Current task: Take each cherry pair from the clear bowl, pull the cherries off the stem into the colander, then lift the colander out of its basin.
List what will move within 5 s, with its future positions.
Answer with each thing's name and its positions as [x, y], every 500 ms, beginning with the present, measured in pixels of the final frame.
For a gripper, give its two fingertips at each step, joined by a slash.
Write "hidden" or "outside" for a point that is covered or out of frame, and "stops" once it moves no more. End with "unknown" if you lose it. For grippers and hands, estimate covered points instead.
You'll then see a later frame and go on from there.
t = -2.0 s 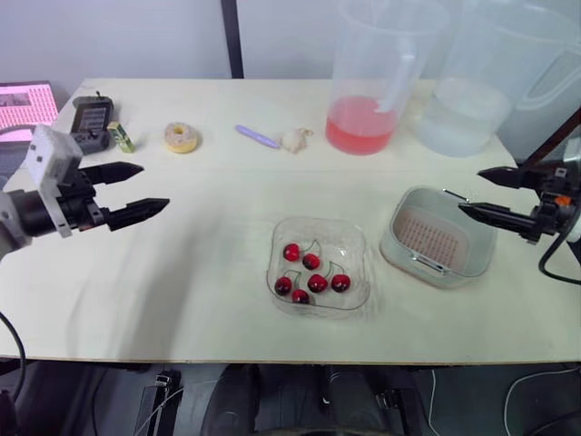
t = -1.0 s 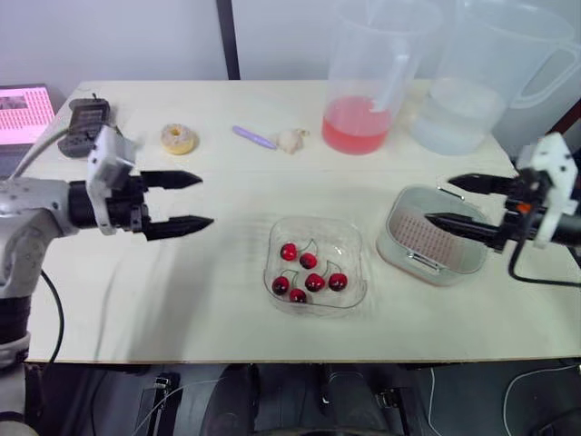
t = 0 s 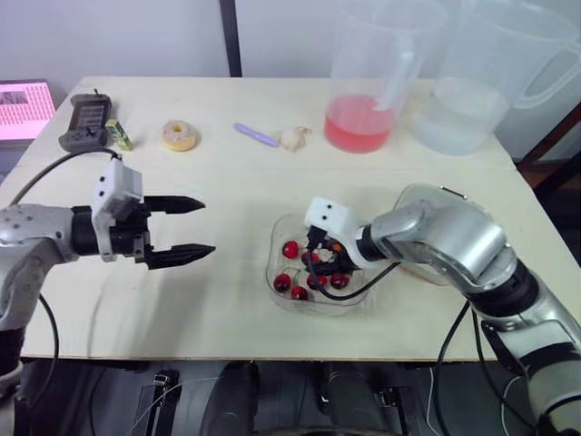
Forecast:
red cherry: [310, 261] [310, 258] [315, 243] [325, 157] [301, 147] [289, 158] [292, 159] [302, 163] [314, 168] [324, 173] [336, 190]
red cherry: [290, 251] [290, 251] [297, 237] [303, 161] [280, 149] [266, 164] [270, 166] [278, 170] [288, 172] [297, 173] [289, 181]
green forked cherry stem: [311, 247] [310, 245] [312, 226] [324, 137] [299, 127] [286, 136] [290, 138] [299, 142] [310, 146] [320, 151] [315, 154]
left gripper: [206, 205]/[216, 248] [202, 199]/[213, 243] [202, 193]/[214, 236] [231, 129]/[254, 155] [266, 112]/[293, 132] [291, 113]/[313, 132] [296, 120]/[305, 127] [305, 125]/[310, 128] [317, 130]/[321, 133] [328, 135]/[331, 138] [320, 137]/[324, 140]
right gripper: [307, 243]/[304, 270] [304, 248]/[301, 270] [314, 236]/[310, 251] [322, 148]/[319, 165] [299, 138]/[296, 155] [288, 146]/[283, 173] [295, 141]/[284, 190] [314, 148]/[294, 191] [320, 157]/[300, 184] [314, 164]/[300, 180] [320, 186]/[313, 194]

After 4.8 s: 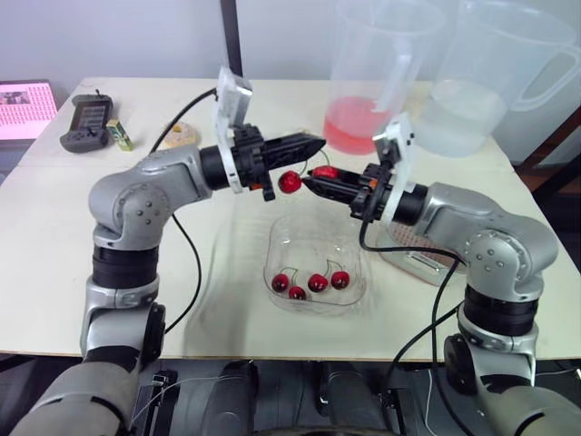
red cherry: [324, 176] [353, 211] [411, 222] [440, 225] [437, 220] hidden hidden hidden [437, 220] stops
red cherry: [290, 182] [289, 179] [286, 185] [290, 185] [301, 180] [302, 180] [304, 181] [345, 181] [396, 180] [420, 220] [432, 244]
green forked cherry stem: [317, 154] [311, 154] [308, 161] [312, 160] [324, 154] [325, 155] [325, 155] [317, 158] [306, 161] [297, 175] [273, 198]
left gripper: [322, 139]/[326, 142] [318, 134]/[321, 137] [314, 142]/[317, 145] [318, 141]/[321, 144] [330, 134]/[334, 136] [331, 134]/[335, 136] [332, 134]/[336, 137] [323, 135]/[327, 138] [312, 136]/[316, 139] [305, 154]/[309, 157] [281, 180]/[285, 182]
right gripper: [308, 172]/[300, 180] [338, 208]/[332, 216] [408, 210]/[400, 229] [409, 192]/[399, 220] [328, 162]/[315, 196] [290, 168]/[282, 187] [287, 172]/[282, 182] [326, 175]/[322, 185] [374, 178]/[369, 189] [416, 202]/[407, 226] [425, 207]/[420, 243]

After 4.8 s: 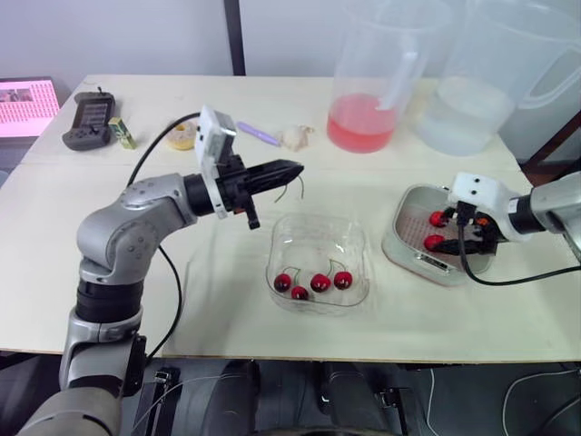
red cherry: [434, 243] [428, 246] [424, 248] [424, 248] [424, 248] hidden [421, 247] hidden hidden hidden hidden
green forked cherry stem: [291, 183] [246, 220] [206, 254] [190, 269] stops
red cherry: [299, 294] [299, 294] [299, 294] [299, 294] [299, 294] [299, 294] [299, 294] [298, 289] [297, 280] [297, 273] [299, 269]
red cherry: [281, 283] [281, 283] [281, 283] [281, 283] [281, 283] [281, 283] [281, 283] [280, 280] [279, 274] stops
green forked cherry stem: [292, 274] [292, 274] [292, 274] [292, 274] [292, 274] [292, 274] [292, 274] [290, 270] [286, 263] [283, 258] [281, 257]
left gripper: [300, 165]/[304, 168] [252, 202]/[256, 204] [209, 235]/[213, 237] [184, 245]/[188, 246] [160, 210]/[166, 220] [218, 188]/[228, 229] [215, 198]/[226, 238] [215, 203]/[225, 243] [216, 205]/[226, 245] [217, 204]/[227, 244] [219, 200]/[230, 240]
right gripper: [441, 216]/[430, 248] [401, 192]/[404, 234] [366, 174]/[379, 224] [354, 177]/[363, 226] [358, 180]/[364, 228] [362, 205]/[361, 253] [321, 234]/[320, 278] [302, 248]/[300, 288] [298, 252]/[295, 289] [296, 256]/[292, 285] [298, 261]/[294, 277]

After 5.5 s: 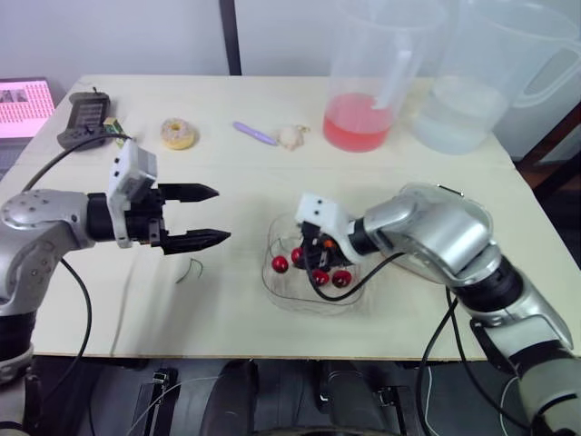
red cherry: [300, 256] [326, 198] [324, 164] [306, 158] [302, 164] [306, 173] [314, 183] [317, 187] [316, 189] [318, 194] [362, 209]
red cherry: [280, 264] [297, 205] [295, 173] [278, 172] [274, 178] [279, 183] [286, 191] [290, 195] [290, 198] [291, 199] [296, 195]
green forked cherry stem: [280, 245] [300, 184] [295, 150] [275, 149] [271, 157] [277, 163] [286, 172] [290, 175] [290, 178] [291, 181] [299, 177]
left gripper: [220, 193]/[231, 234] [244, 145]/[259, 174] [267, 132]/[280, 160] [278, 133]/[289, 153] [283, 147]/[288, 152] [290, 155]/[295, 160] [300, 165]/[304, 169] [303, 169]/[308, 173] [304, 173]/[308, 177] [306, 173]/[310, 177] [310, 169]/[315, 173]
right gripper: [299, 250]/[295, 265] [323, 188]/[319, 208] [318, 152]/[318, 175] [298, 145]/[301, 170] [300, 141]/[299, 178] [320, 141]/[312, 192] [326, 162]/[316, 204] [312, 169]/[303, 206] [307, 177]/[300, 200] [309, 183]/[303, 204] [358, 194]/[349, 219]

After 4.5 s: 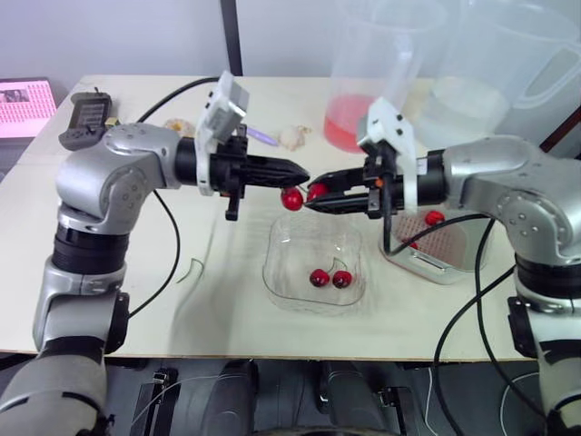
red cherry: [318, 194] [362, 209] [407, 224] [443, 235] [445, 233] [446, 232] [448, 231] [448, 231] [448, 231] [448, 231] [450, 226]
red cherry: [291, 199] [296, 195] [301, 191] [305, 188] [306, 186] [308, 184] [310, 184] [317, 190] [364, 188] [420, 185] [434, 224]
green forked cherry stem: [291, 181] [299, 177] [307, 172] [314, 169] [316, 167] [318, 165] [319, 165] [319, 170] [313, 169] [306, 166] [294, 169]
left gripper: [306, 173]/[310, 177] [310, 169]/[315, 173] [315, 165]/[319, 169] [319, 161]/[323, 166] [320, 159]/[324, 163] [321, 156]/[326, 160] [322, 155]/[327, 159] [322, 159]/[327, 163] [316, 158]/[321, 161] [308, 155]/[313, 159] [297, 159]/[301, 163]
right gripper: [309, 183]/[303, 204] [358, 194]/[349, 219] [407, 204]/[395, 233] [436, 210]/[422, 241] [385, 197]/[374, 224] [335, 184]/[327, 208] [296, 175]/[290, 195] [302, 184]/[297, 201] [349, 183]/[344, 199] [407, 180]/[400, 196] [437, 173]/[425, 200]

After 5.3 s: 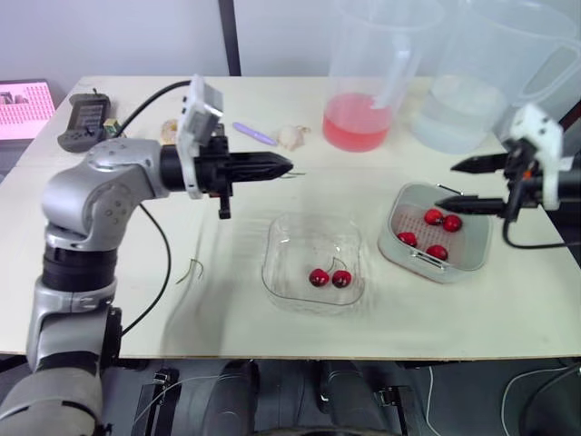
red cherry: [437, 253] [438, 261] [445, 265] [448, 265] [450, 265] [450, 265] [450, 265] hidden hidden hidden hidden
green forked cherry stem: [286, 173] [203, 229] [166, 284] [164, 301] [162, 315] stops
pair of red cherries on a stem: [330, 277] [330, 277] [330, 277] [330, 277] [330, 277] [330, 277] [330, 276] [329, 272] [328, 271] [324, 268] [314, 263]
left gripper: [290, 163]/[294, 166] [207, 219]/[212, 222] [171, 265]/[186, 272] [164, 227]/[180, 246] [168, 200]/[181, 231] [214, 213]/[216, 257] [240, 224]/[238, 274] [239, 226]/[240, 275] [238, 225]/[240, 274] stops
right gripper: [450, 168]/[435, 203] [350, 166]/[357, 218] [338, 176]/[344, 224] [349, 180]/[354, 229] [354, 189]/[357, 239] [333, 222]/[332, 267] [318, 248]/[315, 285] [314, 259]/[311, 279] [312, 259]/[309, 278] [313, 257]/[310, 273] [320, 246]/[319, 270]

